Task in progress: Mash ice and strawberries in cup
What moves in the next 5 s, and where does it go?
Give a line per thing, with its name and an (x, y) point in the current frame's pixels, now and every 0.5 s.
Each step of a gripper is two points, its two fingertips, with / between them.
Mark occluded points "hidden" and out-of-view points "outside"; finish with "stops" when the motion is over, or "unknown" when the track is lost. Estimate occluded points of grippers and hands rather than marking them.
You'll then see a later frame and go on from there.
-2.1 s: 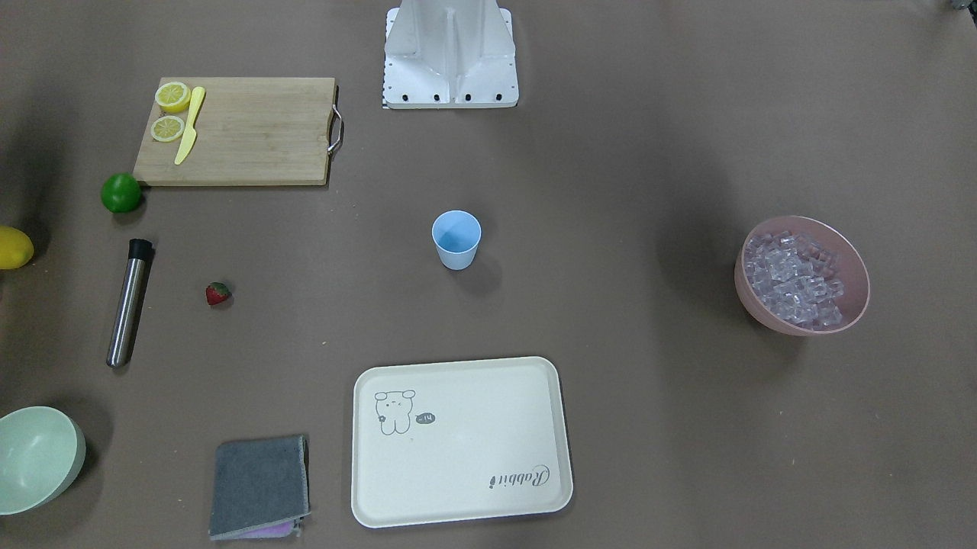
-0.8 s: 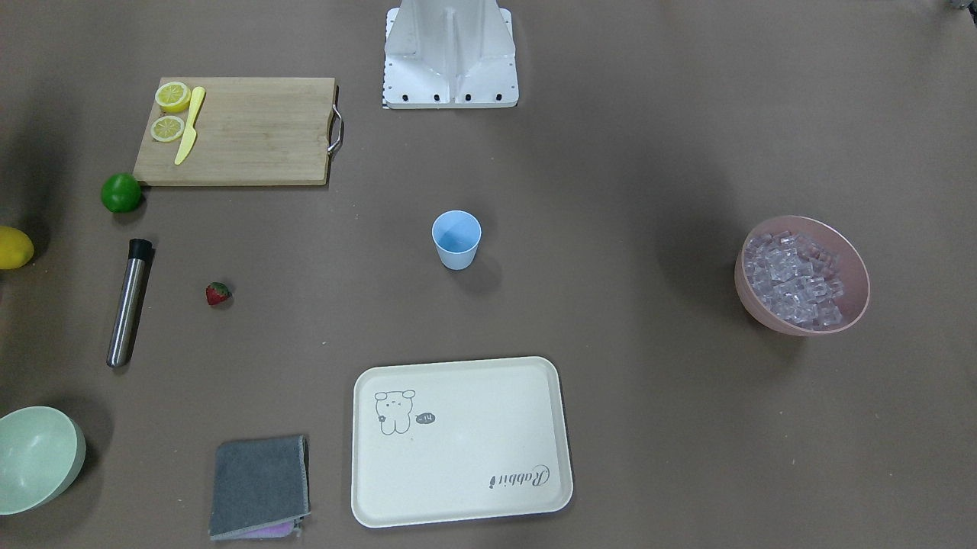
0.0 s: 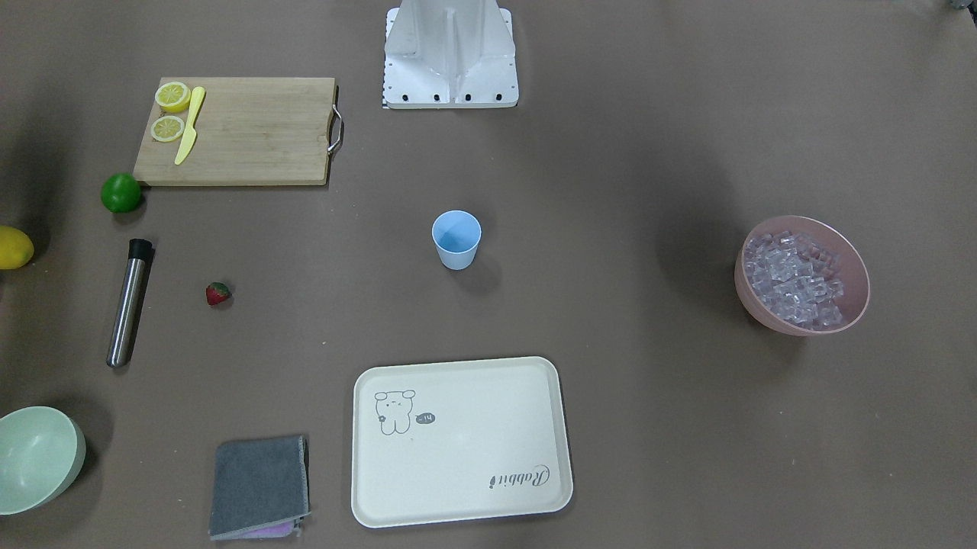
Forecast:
robot's left gripper: outside outside outside outside/(946, 273) (916, 305)/(854, 275) (867, 312)/(809, 281) (840, 310)/(786, 279) (829, 312)/(777, 282) (823, 314)/(778, 288) (805, 303)/(798, 299) (824, 300)/(824, 299)

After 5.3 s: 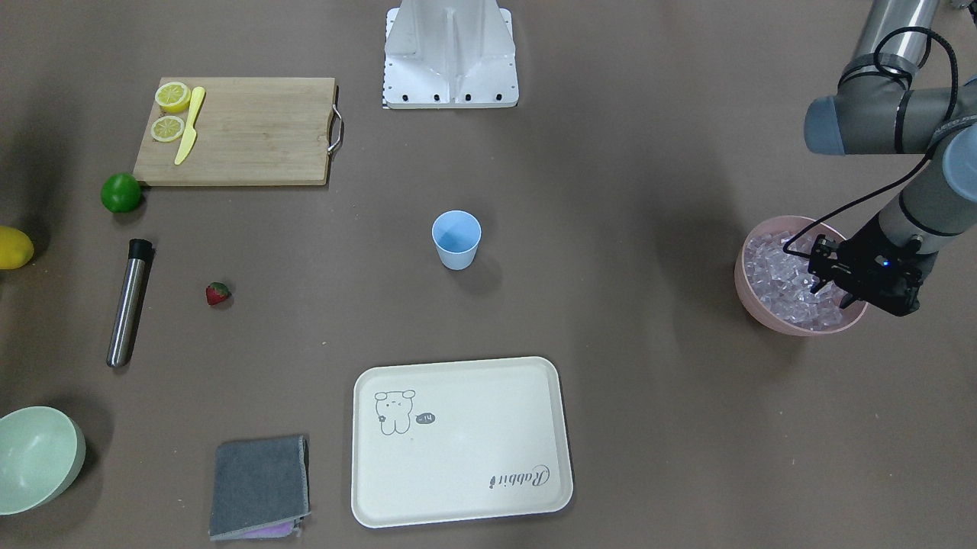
clear ice cube: (795, 285) (795, 285) (795, 285) (796, 286) (800, 287) (805, 289) (817, 286) (775, 280) (689, 274) (611, 253) (534, 231)
robot's left gripper: (839, 300)/(819, 291) (838, 301)/(784, 274) (822, 299)/(770, 272) (829, 299)/(776, 274) (835, 304)/(783, 280) (816, 295)/(798, 287) (832, 286)/(813, 279) (809, 291)/(790, 282) (682, 279)/(664, 270) (572, 247)/(556, 238) (499, 223)/(484, 213)

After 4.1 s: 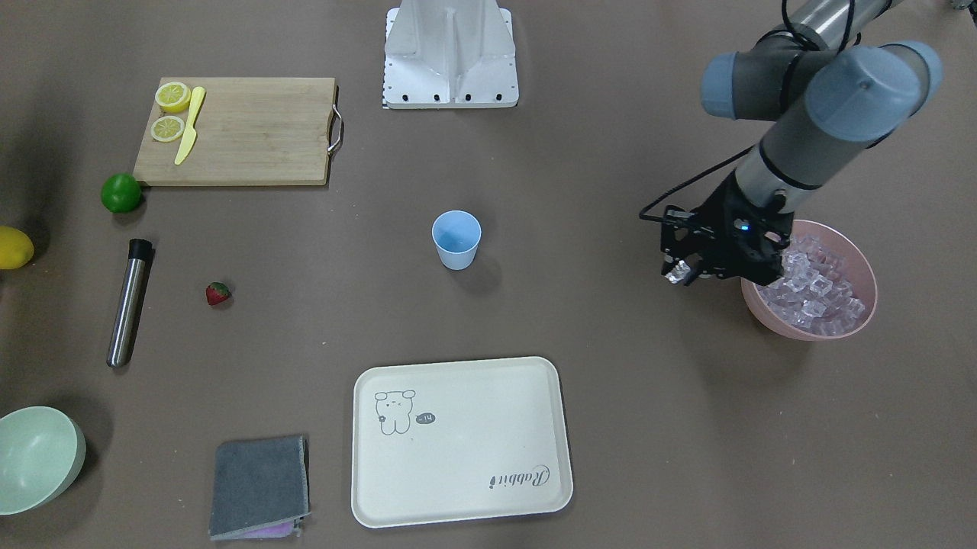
clear ice cube: (679, 273) (602, 251) (525, 228) (463, 213) (460, 228) (456, 242) stops
robot's left gripper: (668, 275)/(651, 267) (561, 244)/(546, 235) (494, 222)/(479, 212) (467, 225)/(453, 215) (469, 229)/(444, 210) (510, 246)/(465, 211) (600, 263)/(554, 225) (708, 283)/(661, 243) (816, 314)/(767, 273) (847, 319)/(797, 279) (846, 311)/(798, 275)

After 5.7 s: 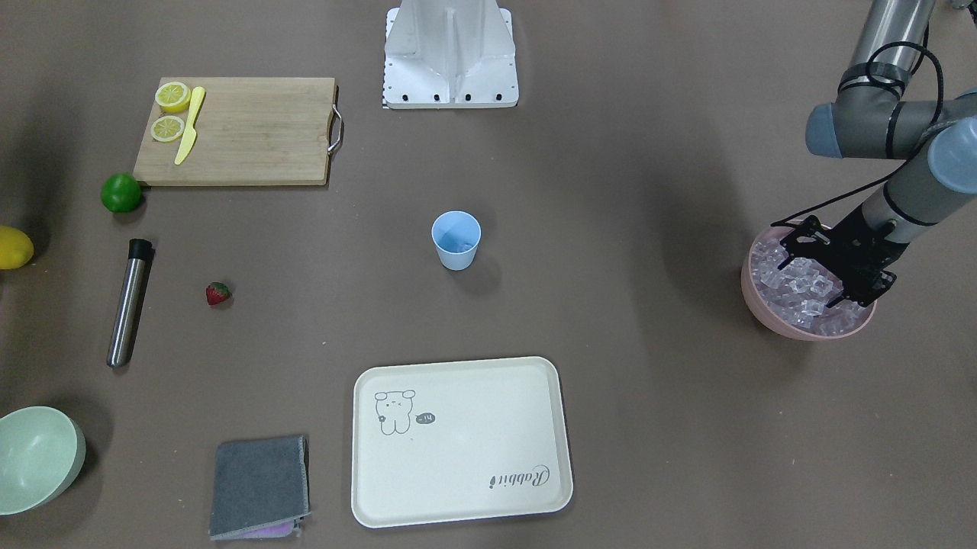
clear ice cube: (797, 279) (801, 282) (805, 276) (807, 270) (766, 264) (672, 247) (578, 230) (501, 218) (465, 219) (455, 228) (457, 236)
robot's left gripper: (828, 302)/(785, 267) (821, 297)/(789, 272) (815, 291)/(793, 274) (820, 277)/(796, 260) (789, 281)/(764, 263) (692, 262)/(668, 244) (582, 239)/(559, 222) (509, 225)/(486, 211) (480, 228)/(457, 215) (472, 228)/(450, 214) (486, 229)/(441, 200)

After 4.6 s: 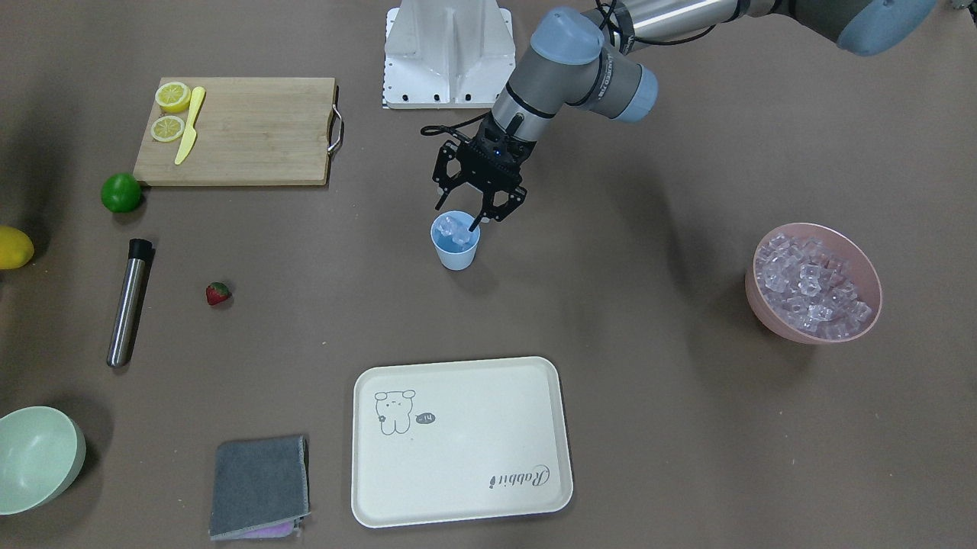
robot's left gripper: (473, 228)/(448, 212) (492, 231)/(446, 201) (560, 252)/(510, 221) (669, 277)/(617, 241) (785, 294)/(730, 255) (892, 297)/(832, 254) (970, 310)/(906, 263) outside/(936, 262) stops
robot's right gripper: outside outside outside outside (13, 256)/outside (124, 266)/(55, 279) (213, 266)/(151, 272) (246, 276)/(188, 275) (240, 295)/(184, 285) (238, 308)/(187, 298) (240, 308)/(196, 299)

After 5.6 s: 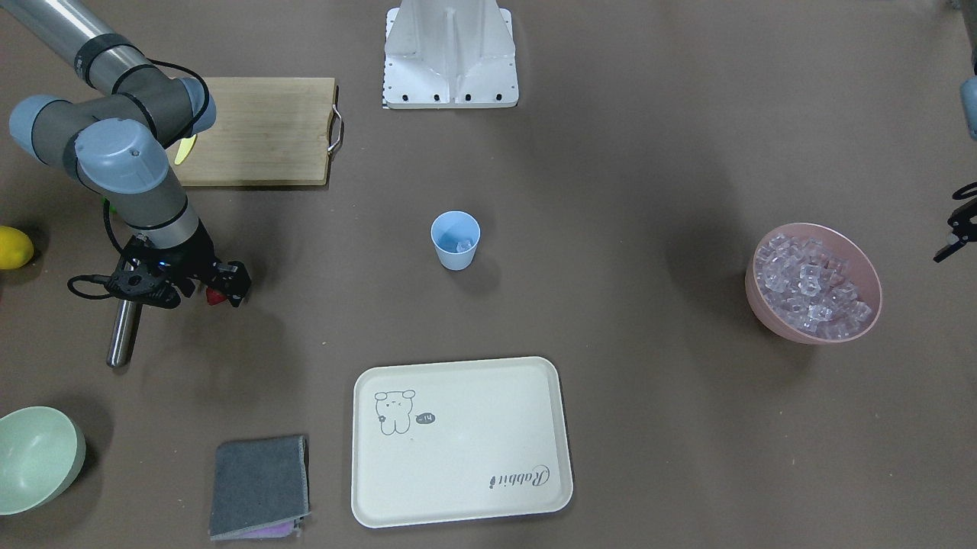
red strawberry: (218, 293) (219, 292) (219, 291) (225, 288) (251, 280) (308, 256) (366, 233) (423, 209) (436, 217) (446, 218) (450, 217)
robot's right gripper: (240, 303)/(196, 295) (237, 302)/(202, 296) (231, 301)/(211, 298) (237, 297)/(218, 294) (269, 286)/(248, 285) (350, 247)/(328, 251) (417, 208)/(396, 215) (439, 209)/(418, 217) (454, 218)/(434, 226) (461, 217)/(442, 226) (468, 214)/(449, 222)

